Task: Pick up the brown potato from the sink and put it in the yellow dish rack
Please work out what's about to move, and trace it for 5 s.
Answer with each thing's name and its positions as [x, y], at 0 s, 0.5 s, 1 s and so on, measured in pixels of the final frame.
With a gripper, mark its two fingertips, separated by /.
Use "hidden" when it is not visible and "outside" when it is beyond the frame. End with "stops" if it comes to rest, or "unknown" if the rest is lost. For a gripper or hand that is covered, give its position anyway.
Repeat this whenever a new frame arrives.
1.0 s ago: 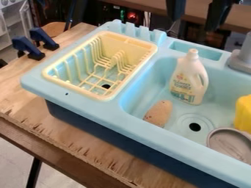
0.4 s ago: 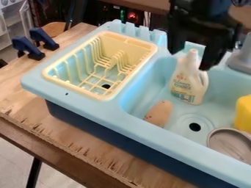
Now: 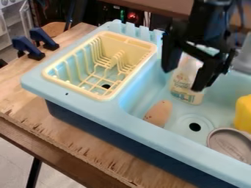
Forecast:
brown potato: [158, 115] [158, 115] [158, 115] [162, 120] [158, 93] [145, 43] [84, 35] [81, 57] [87, 65] [91, 74] [95, 83]
black robot gripper: [168, 72]/[195, 91] [147, 100]/[171, 117] [155, 108]/[176, 123] [157, 119]/[175, 133] [156, 92]/[172, 105] [146, 41]/[165, 52] [82, 33]/[101, 43] [79, 54]/[97, 64] [84, 62]/[102, 72] [86, 70]/[105, 80] [89, 78]/[109, 88]

